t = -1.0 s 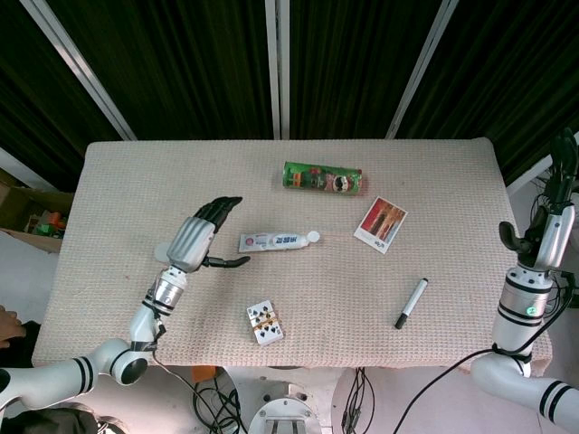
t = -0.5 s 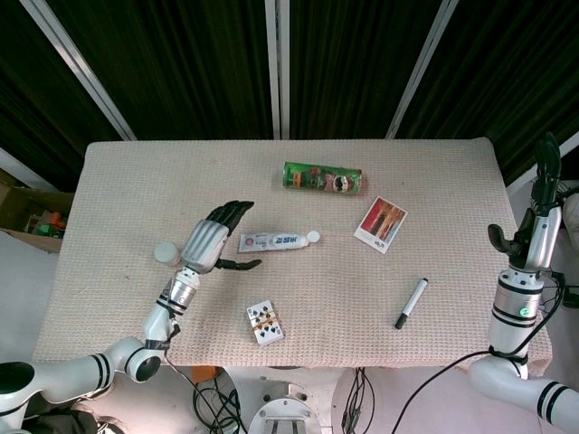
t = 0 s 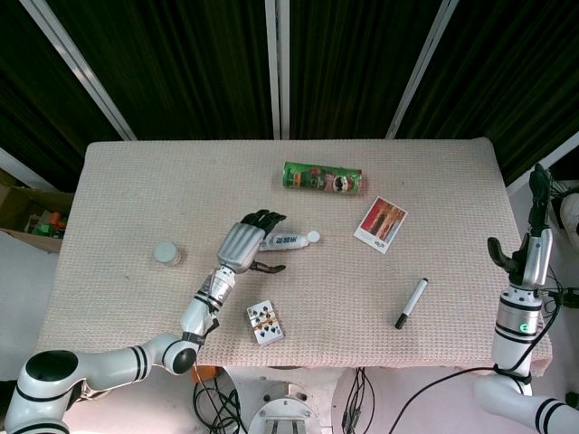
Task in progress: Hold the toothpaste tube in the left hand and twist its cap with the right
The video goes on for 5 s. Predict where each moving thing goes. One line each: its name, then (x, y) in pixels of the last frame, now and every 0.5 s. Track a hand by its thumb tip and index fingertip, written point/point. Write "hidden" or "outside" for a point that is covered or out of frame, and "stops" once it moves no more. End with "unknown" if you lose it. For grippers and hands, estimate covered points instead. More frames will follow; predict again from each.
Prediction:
white toothpaste tube: (278, 241) (278, 241) (278, 241) (279, 241) (284, 239) (300, 236) (320, 243) (323, 237) (317, 235) (314, 232) (313, 230)
left robot hand: (285, 268)/(286, 217) (276, 257)/(279, 227) (270, 254)/(276, 229) (271, 252)/(277, 230) (276, 250)/(281, 230) (290, 248)/(295, 227) (308, 255)/(313, 235) (312, 250)/(316, 228) (310, 247)/(314, 224) (309, 244)/(311, 222) (306, 242)/(308, 221)
right robot hand: (491, 239)/(538, 165) (507, 248)/(556, 174) (504, 249)/(556, 175) (504, 249)/(556, 176) (502, 250)/(555, 176) (482, 249)/(530, 172) (385, 242)/(397, 175) (326, 229)/(334, 169) (309, 226)/(314, 169) (307, 223)/(311, 165) (314, 220)/(317, 160)

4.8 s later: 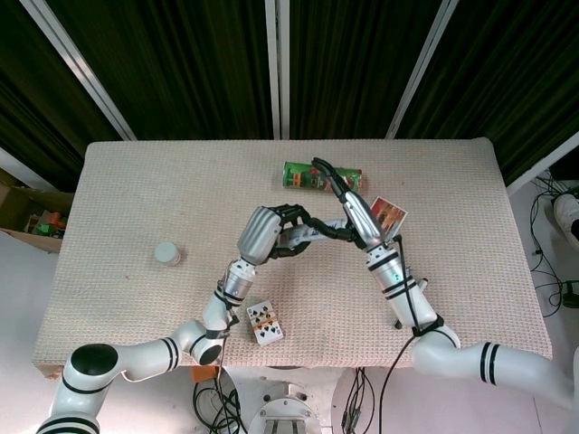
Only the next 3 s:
white toothpaste tube: (313, 231) (312, 228) (314, 227) (312, 230) (296, 228) (279, 243) (270, 259)
left robot hand: (308, 243)/(309, 221) (304, 241)/(307, 221) (305, 240)/(305, 223) (306, 242)/(303, 224) (291, 240)/(286, 226) (280, 251)/(280, 218) (276, 264)/(283, 210)
right robot hand: (308, 221)/(313, 161) (321, 219)/(322, 158) (324, 215)/(323, 155) (320, 215)/(317, 154) (356, 208)/(359, 141) (403, 209)/(416, 137) (431, 213)/(451, 141)

